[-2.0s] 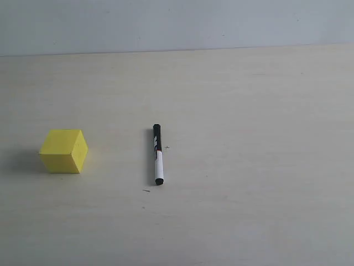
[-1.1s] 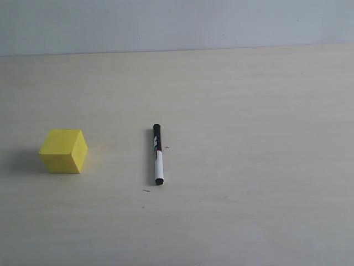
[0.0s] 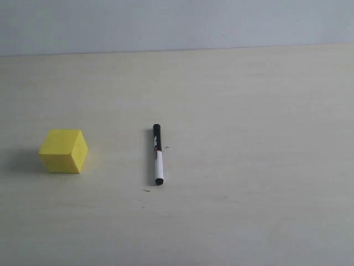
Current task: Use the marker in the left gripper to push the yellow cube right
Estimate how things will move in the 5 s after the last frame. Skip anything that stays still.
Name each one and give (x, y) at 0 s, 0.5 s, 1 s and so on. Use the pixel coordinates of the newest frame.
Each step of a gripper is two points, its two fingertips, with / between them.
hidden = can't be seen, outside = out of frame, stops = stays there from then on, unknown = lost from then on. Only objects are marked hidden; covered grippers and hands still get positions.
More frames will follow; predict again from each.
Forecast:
black and white marker: (158, 154) (158, 154) (158, 154) (158, 154) (158, 154) (158, 154) (158, 154) (160, 151) (167, 141) (163, 75) (103, 59)
robot's left gripper: outside outside outside (138, 118)/(138, 118) (163, 126)/(176, 127) (157, 142)/(170, 144) (149, 158)/(174, 159) (147, 165)/(173, 164) (155, 164)/(165, 165) (161, 71)/(168, 79) (89, 60)/(91, 70)

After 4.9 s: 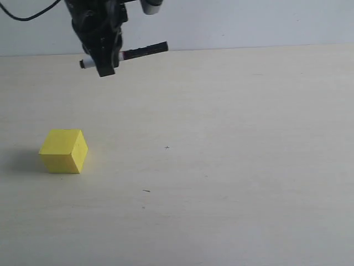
black and white marker: (124, 55) hidden hidden hidden hidden (32, 150) (36, 151) (40, 152) (50, 152) (79, 143) (93, 145)
yellow cube: (64, 151) (64, 151) (64, 151) (64, 151) (69, 151) (92, 152) (102, 151) (112, 150) (121, 150) (146, 146) (153, 145)
robot's left gripper: (108, 55)/(110, 65) (15, 80)/(16, 89) outside outside outside (19, 146)/(15, 155) (2, 161)/outside (43, 155)/(40, 165) (32, 154)/(30, 163) (79, 142)/(76, 152) (75, 142)/(72, 151)

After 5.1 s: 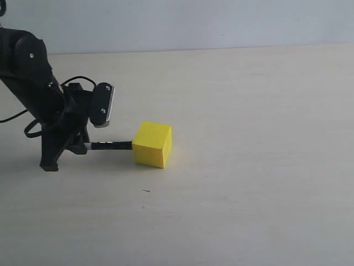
black and white marker: (95, 146) (117, 143) (134, 142) (134, 152) (141, 140) (136, 142) (126, 149) (123, 152) (141, 140) (149, 143) (175, 140)
yellow cube: (153, 145) (171, 144) (186, 143) (187, 143) (197, 141) (201, 141) (203, 141) (204, 141) (204, 141) (210, 141) (232, 142)
robot's left gripper: (85, 144)/(82, 154) (82, 151)/(79, 161) (129, 133)/(127, 143) (115, 154)/(116, 163) (137, 137)/(138, 147) (122, 141)/(121, 151) (134, 143)/(133, 152) (112, 142)/(111, 152) (130, 140)/(129, 149) (131, 142)/(130, 151) (165, 135)/(164, 144)

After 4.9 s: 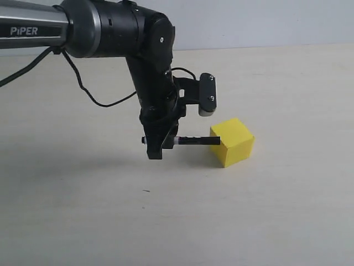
black and white marker: (181, 141) (150, 139) (188, 132) (166, 140) (211, 139) (188, 142) (216, 148) (193, 140) (216, 140) (203, 139) (230, 144)
yellow cube: (232, 142) (233, 142) (243, 140) (243, 140) (266, 140) (266, 140) (268, 141) (268, 141) (273, 141) (275, 142) (287, 142)
robot's left gripper: (167, 138)/(166, 147) (139, 139)/(139, 147) (176, 133)/(177, 142) (155, 140)/(155, 148) (197, 140)/(198, 149) (176, 142)/(177, 151) (202, 146)/(202, 155) (182, 139)/(182, 148) (205, 139)/(205, 148) (193, 137)/(194, 146) (213, 144)/(213, 153)

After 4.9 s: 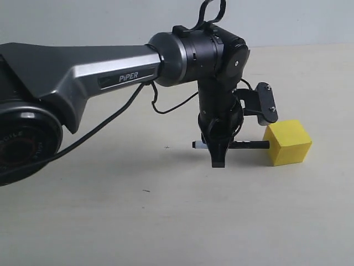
black and white marker: (231, 145) (226, 141) (221, 137) (216, 127) (211, 117) (201, 118) (185, 134) (168, 150) (167, 150) stops
yellow cube: (287, 142) (287, 142) (287, 142) (290, 142) (293, 142) stops
robot's left gripper: (218, 142)/(218, 151) (203, 147)/(203, 156) (214, 133)/(216, 142) (198, 115)/(200, 124) (193, 123)/(197, 132) (178, 108)/(186, 113) (171, 150)/(181, 152) (165, 159)/(175, 159) (162, 156)/(172, 155) (162, 158)/(173, 157) (162, 161)/(172, 160)

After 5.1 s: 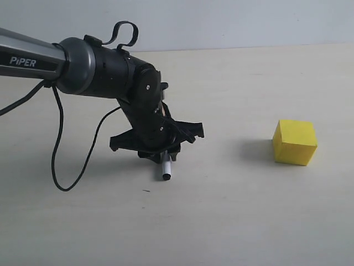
robot's left gripper: (159, 162)/(175, 159) (154, 159)/(176, 156) (171, 88)/(172, 88) (134, 77)/(135, 77) (20, 65)/(20, 66) (8, 81)/(8, 81) outside outside outside outside outside

